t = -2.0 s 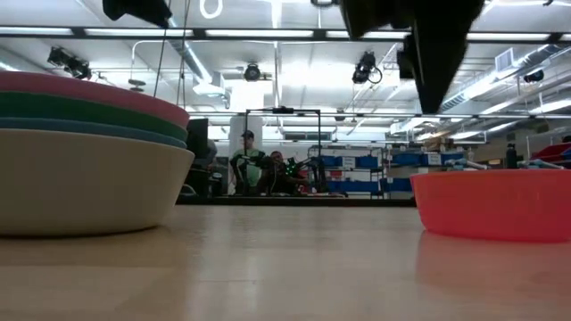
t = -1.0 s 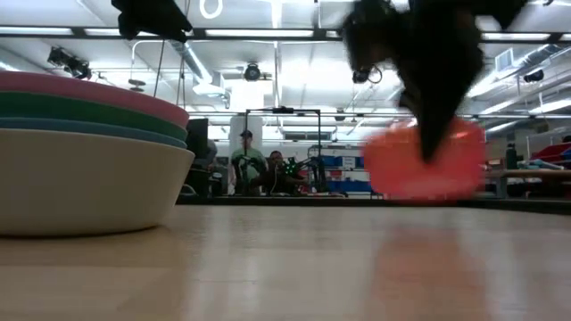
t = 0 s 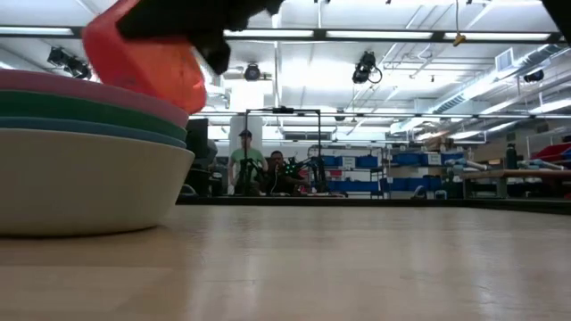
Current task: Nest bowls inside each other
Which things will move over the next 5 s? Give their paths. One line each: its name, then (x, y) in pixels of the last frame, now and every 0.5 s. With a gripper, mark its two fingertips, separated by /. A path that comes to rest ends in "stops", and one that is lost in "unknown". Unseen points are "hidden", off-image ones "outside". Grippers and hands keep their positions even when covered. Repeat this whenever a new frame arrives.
beige bowl: (59, 182) (61, 182) (65, 182) (69, 183) (122, 182) (259, 186) (294, 188) (294, 188) (285, 188) (277, 189) (271, 189)
blue bowl: (61, 167) (66, 167) (70, 167) (74, 167) (127, 167) (267, 171) (301, 173) (299, 173) (285, 174) (276, 177) (270, 178)
green bowl: (62, 146) (68, 146) (72, 147) (75, 148) (129, 149) (268, 157) (301, 160) (299, 160) (285, 162) (276, 166) (270, 168)
pink bowl: (64, 127) (70, 126) (73, 126) (77, 127) (131, 130) (269, 140) (302, 144) (300, 144) (285, 148) (276, 153) (271, 156)
robot's left gripper: (199, 18)/(203, 4) (198, 20)/(202, 6) (140, 23)/outside outside (19, 191)/outside (171, 139)/(168, 132) (148, 119)/(141, 107) (159, 117)/(153, 107) (168, 114)/(164, 106) (170, 114)/(167, 106) (213, 20)/(209, 2)
robot's right gripper: (123, 30)/(123, 31) (109, 63)/(115, 79) (221, 14)/(222, 34) outside outside outside (424, 55)/(414, 68) (373, 106)/(362, 120) (306, 116)/(303, 124) (277, 123)/(277, 127) outside/(258, 3)

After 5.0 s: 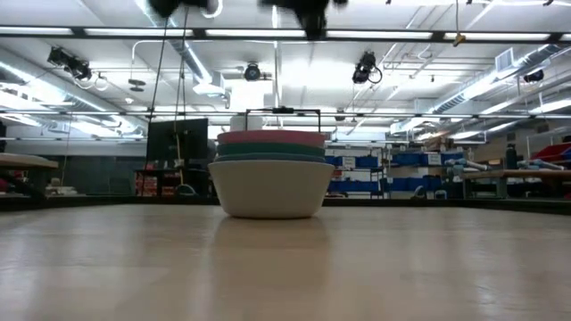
robot's left gripper: (213, 20)/(209, 2) outside outside outside outside outside outside outside outside outside outside
robot's right gripper: outside/(258, 3) outside outside outside outside outside outside outside outside outside outside

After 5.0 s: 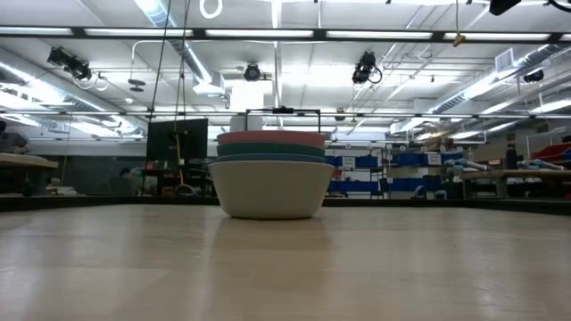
robot's left gripper: outside outside outside (140, 30)/(133, 14) (155, 63)/(146, 48) (148, 53)/(135, 36) (142, 56)/(125, 38) (125, 38)/(100, 17) (121, 35)/(95, 14) (132, 82)/(110, 68) (137, 86)/(118, 73)
robot's right gripper: outside outside outside outside outside outside (471, 36)/(461, 44) (471, 37)/(460, 44) (474, 47)/(463, 54) (474, 63)/(463, 69) (473, 65)/(463, 70)

